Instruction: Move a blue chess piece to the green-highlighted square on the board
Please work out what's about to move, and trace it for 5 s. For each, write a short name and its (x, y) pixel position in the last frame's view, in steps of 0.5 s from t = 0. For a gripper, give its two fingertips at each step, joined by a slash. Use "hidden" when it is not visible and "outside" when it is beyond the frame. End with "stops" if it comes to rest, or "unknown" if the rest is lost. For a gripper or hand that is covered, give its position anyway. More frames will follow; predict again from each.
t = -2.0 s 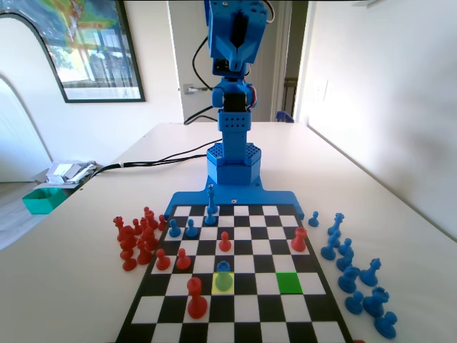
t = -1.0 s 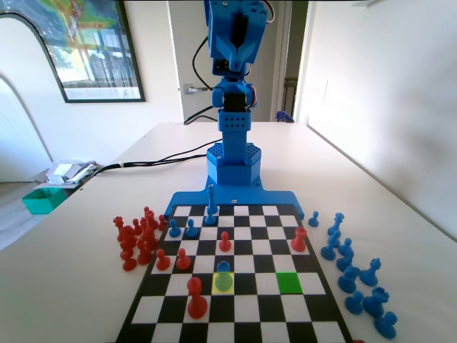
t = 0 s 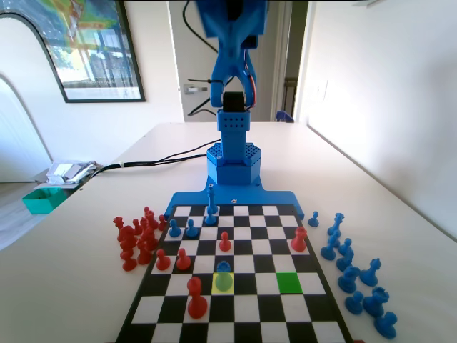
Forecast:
gripper: (226, 80)/(226, 80) (211, 173)/(211, 173) (212, 241)/(218, 241) (220, 262)/(231, 263) (226, 270)/(239, 271) (216, 276)/(232, 278) (222, 286)/(238, 287) (216, 290)/(232, 291) (216, 293)/(231, 294) (216, 294)/(221, 294) (218, 292)/(223, 292)

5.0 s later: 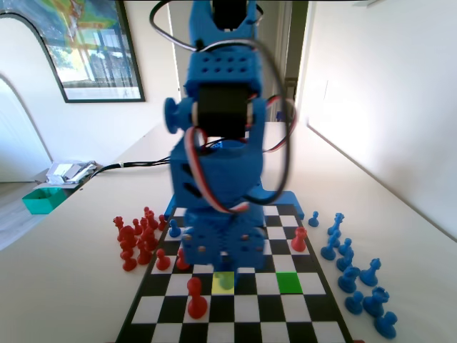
blue chess rook: (226, 274) (248, 274) (270, 274) (291, 274) stops
gripper: (218, 292)/(223, 292) (258, 288)/(263, 288) (290, 282)/(295, 282) (284, 291)/(289, 290) (284, 293)/(290, 293) (285, 301)/(299, 300) (289, 281)/(301, 281) (248, 200)/(248, 200) (230, 109)/(230, 109) (231, 110)/(231, 110) (231, 102)/(231, 102)

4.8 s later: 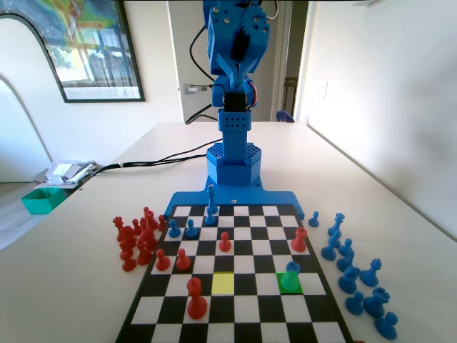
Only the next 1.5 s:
gripper: (231, 110)/(231, 110) (230, 89)/(230, 89) stops

